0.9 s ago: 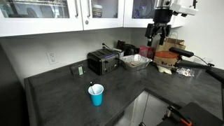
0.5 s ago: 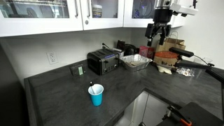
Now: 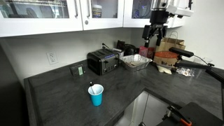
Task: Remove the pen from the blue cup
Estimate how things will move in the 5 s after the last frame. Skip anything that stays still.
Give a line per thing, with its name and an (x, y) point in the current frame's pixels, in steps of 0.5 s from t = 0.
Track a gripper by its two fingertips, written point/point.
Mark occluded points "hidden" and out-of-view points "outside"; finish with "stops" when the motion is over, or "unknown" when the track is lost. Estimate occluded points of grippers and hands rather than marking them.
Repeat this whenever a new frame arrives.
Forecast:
gripper: (156, 46)/(146, 47) (127, 60)/(119, 66) (111, 76)/(103, 84) (101, 84)/(92, 90) (96, 86)/(89, 91) (93, 82)/(85, 87) (94, 80)/(86, 85) (92, 87)/(89, 90) (95, 86)/(92, 91) (95, 89)/(92, 94) (94, 88)/(91, 92)

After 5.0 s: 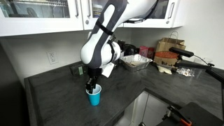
white pen with black cap: (92, 94) (92, 94) (92, 94) (91, 95) (92, 94) (90, 87) (95, 74) (115, 73) (118, 82) (118, 86) (117, 89)
gripper: (94, 88)/(91, 92) (94, 87)/(92, 91) (94, 89)/(91, 93) (91, 90)/(89, 93) (90, 88)/(89, 90) (90, 81)/(89, 83) (91, 67)/(89, 69) (113, 66)/(112, 67) (116, 77)/(115, 78) (116, 83)/(114, 84) (116, 80)/(111, 84)

